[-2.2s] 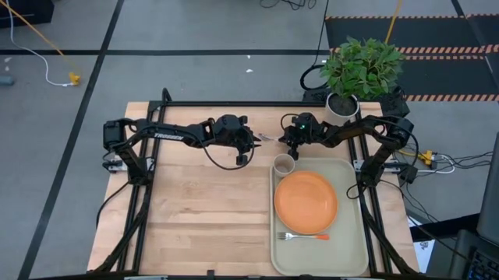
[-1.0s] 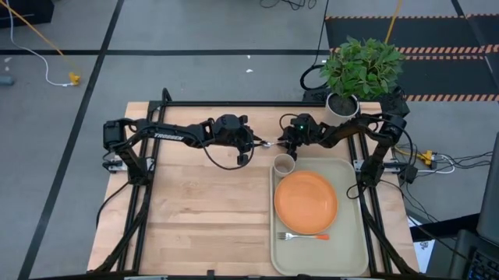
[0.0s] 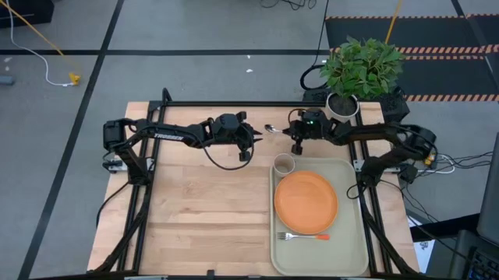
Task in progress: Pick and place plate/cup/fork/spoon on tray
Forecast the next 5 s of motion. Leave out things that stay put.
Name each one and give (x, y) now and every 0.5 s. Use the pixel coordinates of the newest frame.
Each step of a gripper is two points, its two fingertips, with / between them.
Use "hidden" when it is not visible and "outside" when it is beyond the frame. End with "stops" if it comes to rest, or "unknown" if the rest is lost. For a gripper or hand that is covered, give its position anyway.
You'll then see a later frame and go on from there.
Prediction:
spoon with orange handle: (286, 132) (291, 138) (289, 154) (287, 170) (281, 180) (276, 180) (275, 179) (277, 191) (279, 202) (280, 220) (280, 244)
robot's left gripper: (262, 135)/(262, 139) (271, 146)/(271, 150) (278, 151)/(277, 166) (278, 164)/(278, 178) (278, 173)/(278, 186) (274, 170)/(274, 184) (273, 170)/(273, 182) (275, 173)/(274, 180) (276, 182)/(275, 190) (276, 214)/(276, 222) (273, 241)/(273, 249)
robot's right gripper: (283, 131)/(283, 131) (286, 135)/(286, 135) (285, 153)/(285, 153) (284, 170)/(284, 170) (282, 178)/(282, 178) (277, 179)/(277, 179) (276, 177)/(276, 177) (276, 176)/(276, 176) (280, 182)/(281, 177) (301, 196)/(300, 190) (305, 197)/(304, 191)

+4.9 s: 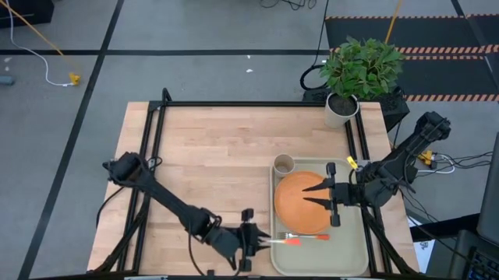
spoon with orange handle: (275, 241) (298, 257) (300, 254) (303, 251) (305, 247) (305, 247) (305, 247) (305, 247) (305, 247) (304, 249) (301, 251)
robot's left gripper: (271, 236)/(271, 245) (292, 254)/(292, 262) (303, 255)/(304, 263) (300, 250)/(301, 257) (299, 247)/(301, 257) (301, 249)/(301, 257) (277, 226)/(278, 229) (276, 222)/(276, 222) (277, 229)/(277, 229) (276, 233)/(276, 234) (276, 233)/(276, 234)
robot's right gripper: (304, 196)/(304, 190) (310, 208)/(308, 202) (310, 208)/(309, 201) (311, 208)/(310, 202) (318, 212)/(317, 206) (316, 213)/(314, 207) (312, 242)/(311, 241) (319, 253)/(319, 253) (320, 244)/(320, 244) (320, 244)/(320, 244) (317, 249)/(317, 249)

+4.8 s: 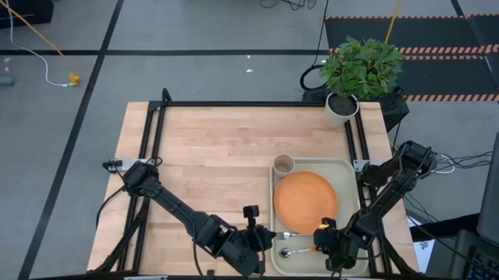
robot's left gripper: (276, 234)/(276, 234) (276, 234)/(276, 234) (276, 234)/(276, 235) (275, 223)/(275, 224) (260, 200)/(260, 200) (238, 171)/(238, 172) (229, 155)/(229, 155) (230, 152)/(230, 152) (230, 155)/(230, 156) stops
robot's right gripper: (317, 248)/(317, 248) (316, 251)/(316, 251) (315, 251)/(315, 251) (313, 241)/(313, 241) (316, 217)/(316, 217) (310, 190)/(310, 190) (302, 174)/(302, 174) (305, 172)/(305, 172) (307, 177)/(307, 177) stops

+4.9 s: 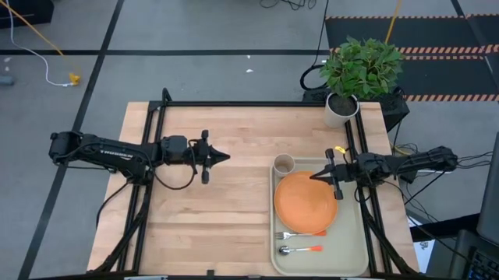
robot's left gripper: (230, 157)/(230, 158) (230, 157)/(230, 158) (231, 156)/(231, 157) (230, 155)/(231, 156) (222, 153)/(222, 153) (211, 160)/(211, 160) (208, 168)/(208, 168) (203, 171)/(203, 171) (198, 169)/(198, 169) stops

